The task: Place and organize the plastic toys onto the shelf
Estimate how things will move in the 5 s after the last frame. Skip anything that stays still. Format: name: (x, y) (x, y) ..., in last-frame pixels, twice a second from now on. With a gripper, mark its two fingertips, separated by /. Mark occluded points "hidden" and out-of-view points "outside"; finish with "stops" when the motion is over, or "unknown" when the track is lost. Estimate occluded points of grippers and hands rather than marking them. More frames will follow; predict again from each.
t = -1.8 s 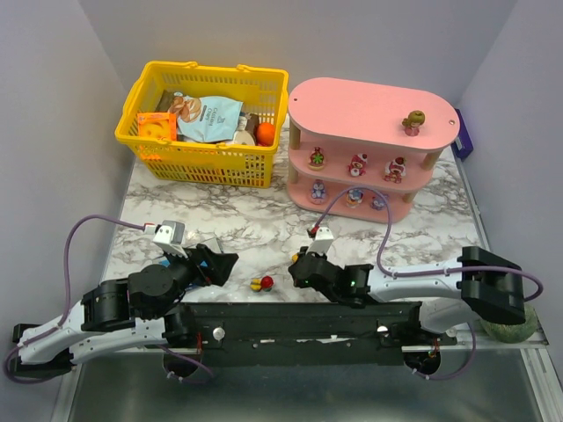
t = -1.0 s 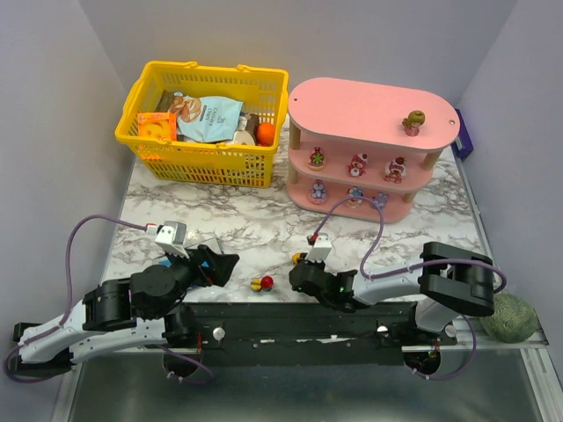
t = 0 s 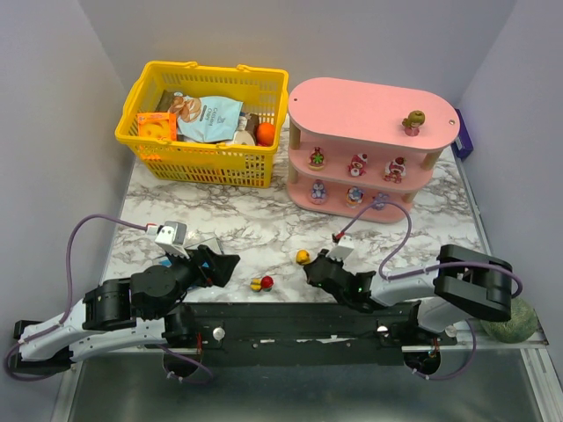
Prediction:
robot's right gripper: (306, 266)/(306, 266) (300, 269)/(317, 267) (293, 259)/(316, 254) (294, 255)/(315, 251) (292, 253)/(309, 249) (296, 253)/(303, 251) (296, 216)/(307, 215) (342, 140)/(356, 141) (366, 108)/(381, 110) (370, 113)/(384, 115) (372, 109)/(385, 111)

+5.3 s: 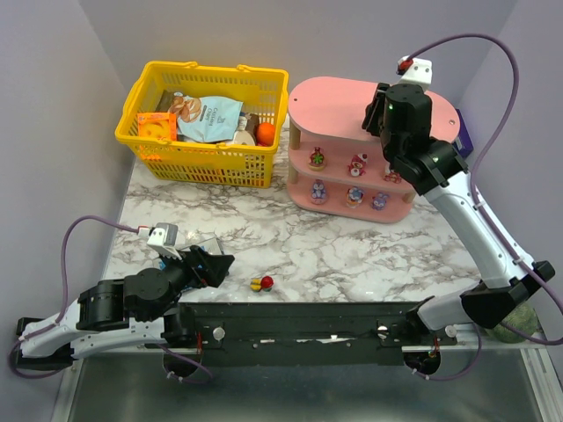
robot's right gripper: (372, 108)/(385, 110) (368, 105)/(383, 108) (367, 108)/(386, 111) (363, 106)/(391, 111) (367, 108)/(397, 110) (344, 170)/(367, 162) (287, 262)/(304, 243) (261, 290)/(279, 273) (259, 284)/(273, 274) stops

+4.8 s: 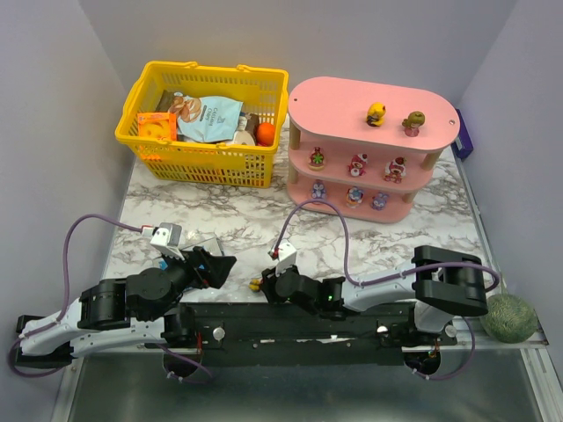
red-haired mermaid figurine: (267, 283) (267, 283) (267, 283) hidden (316, 193) (332, 162) (339, 129) (337, 118) (336, 115) stops
robot's right gripper: (260, 285)/(272, 277) (260, 284)/(270, 278) (262, 282)/(271, 276) (268, 273)/(278, 268) (293, 223)/(304, 220) (324, 153)/(337, 151) (337, 118)/(351, 116) (334, 115)/(347, 111) (331, 109)/(343, 105) stops

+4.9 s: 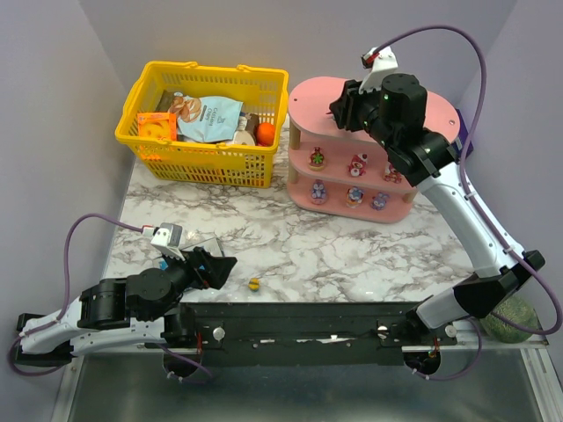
robot's left gripper: (210, 253)/(234, 258) (210, 253)/(234, 258) (210, 253)/(234, 258) (210, 253)/(234, 258) (210, 254)/(234, 258) (211, 254)/(236, 258) (228, 269)/(257, 274) (243, 284)/(267, 289) (248, 284)/(267, 287) (248, 283)/(264, 285) (247, 285)/(262, 286)
robot's right gripper: (332, 105)/(344, 102) (332, 105)/(344, 103) (331, 105)/(345, 102) (331, 103)/(346, 100) (330, 102)/(351, 98) (348, 105)/(371, 98) (333, 195)/(348, 184) (328, 228)/(338, 215) stops

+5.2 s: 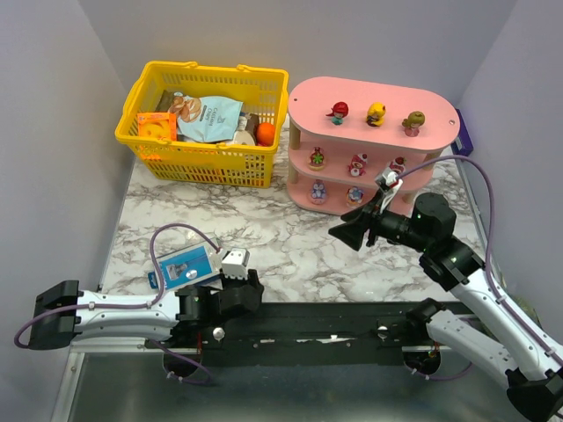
robot's left gripper: (248, 284)/(263, 286) (251, 283)/(261, 284) (258, 245)/(268, 246) (277, 147)/(289, 148) (289, 119)/(301, 121) (299, 105)/(312, 107) (297, 106)/(309, 107) (300, 103)/(312, 104) (300, 100)/(313, 101) (297, 101)/(317, 103) (294, 100)/(319, 104)
robot's right gripper: (330, 229)/(340, 217) (332, 228)/(343, 216) (336, 227)/(349, 218) (344, 233)/(358, 227) (343, 238)/(357, 234) stops

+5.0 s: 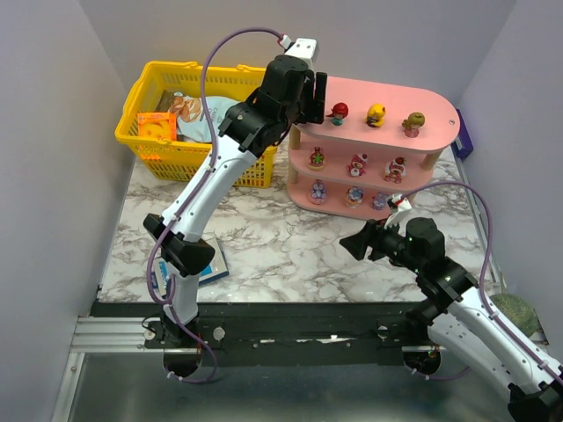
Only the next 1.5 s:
robot's left gripper: (294, 100)/(320, 103) (277, 104)/(311, 110) (237, 180)/(270, 185) (200, 236)/(231, 234)
robot's right gripper: (341, 240)/(356, 236) (343, 240)/(359, 236) (349, 235)/(370, 233) (372, 225)/(397, 225)

